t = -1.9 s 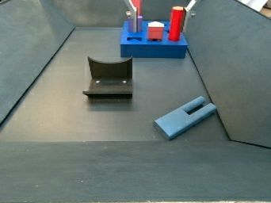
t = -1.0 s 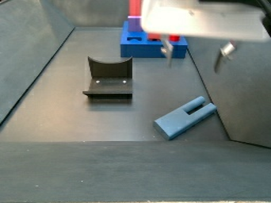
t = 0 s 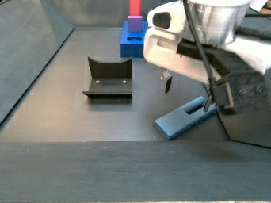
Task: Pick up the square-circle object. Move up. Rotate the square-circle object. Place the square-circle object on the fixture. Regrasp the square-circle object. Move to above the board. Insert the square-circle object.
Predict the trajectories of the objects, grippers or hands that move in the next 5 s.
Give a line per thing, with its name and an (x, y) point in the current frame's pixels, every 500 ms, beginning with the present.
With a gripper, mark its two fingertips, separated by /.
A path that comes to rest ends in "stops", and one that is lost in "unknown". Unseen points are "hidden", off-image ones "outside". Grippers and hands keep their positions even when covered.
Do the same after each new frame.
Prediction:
light blue two-pronged square-circle object: (185, 117) (185, 117) (185, 117) (186, 118) (187, 118) (184, 114) (185, 107) (181, 83) (177, 64) (181, 64) (181, 66)
gripper: (168, 93)/(203, 108) (171, 100)/(203, 119) (168, 109)/(197, 129) (165, 109)/(192, 129) (174, 114)/(187, 123) (173, 112)/(185, 121) (174, 104)/(186, 113) (170, 84)/(183, 93) (168, 63)/(179, 71) (170, 63)/(177, 72) (173, 62)/(174, 72)

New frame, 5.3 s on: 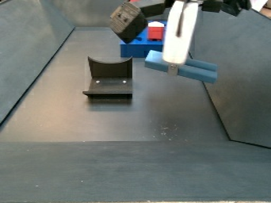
light blue two-pronged square-circle object: (181, 67) (181, 69) (180, 70) (179, 69) (176, 76) (174, 88) (171, 100) stops
gripper: (174, 63)/(172, 72) (177, 63)/(169, 71) (179, 65)/(167, 70) (181, 66)/(166, 68) (181, 67)/(166, 67) (179, 83)/(164, 83) (175, 95)/(162, 96) (184, 90)/(153, 90) (189, 71)/(155, 72) (190, 62)/(157, 66) (186, 61)/(160, 72)

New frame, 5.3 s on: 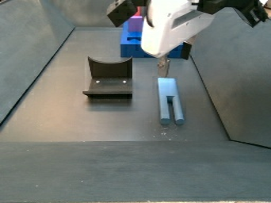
gripper: (183, 59)/(163, 74) (177, 57)/(169, 76) (172, 57)/(176, 77) (166, 57)/(182, 77) (161, 58)/(187, 75) (158, 60)/(190, 72) (156, 64)/(191, 69) (156, 68)/(191, 69) (155, 83)/(188, 84) (154, 95)/(184, 96) (161, 93)/(175, 94)

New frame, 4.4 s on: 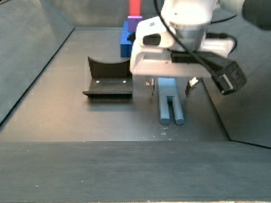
light blue two-pronged square-circle object: (170, 100) (170, 99) (173, 84) (176, 67) (168, 46) (160, 25) (150, 9) (136, 15) (122, 20) (110, 25) (110, 35)
gripper: (154, 93)/(184, 94) (161, 95)/(174, 96) (163, 82)/(177, 83) (164, 65)/(180, 66) (168, 42)/(186, 43) (158, 21)/(176, 23) (139, 10)/(156, 13) (126, 10)/(143, 13) (113, 20)/(130, 22) (100, 19)/(116, 20) (101, 18)/(117, 19)

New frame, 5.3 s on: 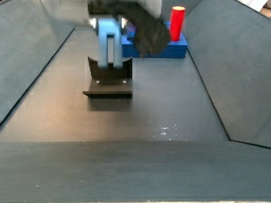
light blue two-pronged square-circle object: (110, 42) (110, 58) (110, 65) stops
gripper: (102, 34)/(118, 34) (103, 59)/(116, 59) (103, 60)/(116, 60) (92, 54)/(123, 54) (87, 30)/(122, 30) (97, 23)/(132, 23) (117, 23)/(152, 23) (138, 38)/(168, 41) (140, 42)/(165, 48) (142, 45)/(163, 49) (143, 48)/(159, 48)

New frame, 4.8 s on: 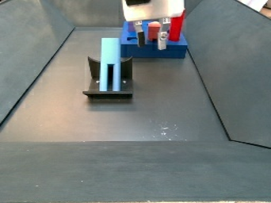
blue board with red and purple pegs: (153, 40) (153, 40) (153, 40) (153, 40) (152, 40) (150, 40) (149, 40) (146, 40) (144, 40) (142, 40) (141, 40)
gripper: (142, 46)/(160, 49) (145, 49)/(156, 44) (150, 52)/(152, 40) (153, 53)/(152, 40) (152, 53)/(154, 40) (142, 51)/(144, 39) (134, 51)/(135, 38) (129, 52)/(128, 39) (126, 52)/(124, 40) (124, 52)/(122, 40) (123, 52)/(121, 40)

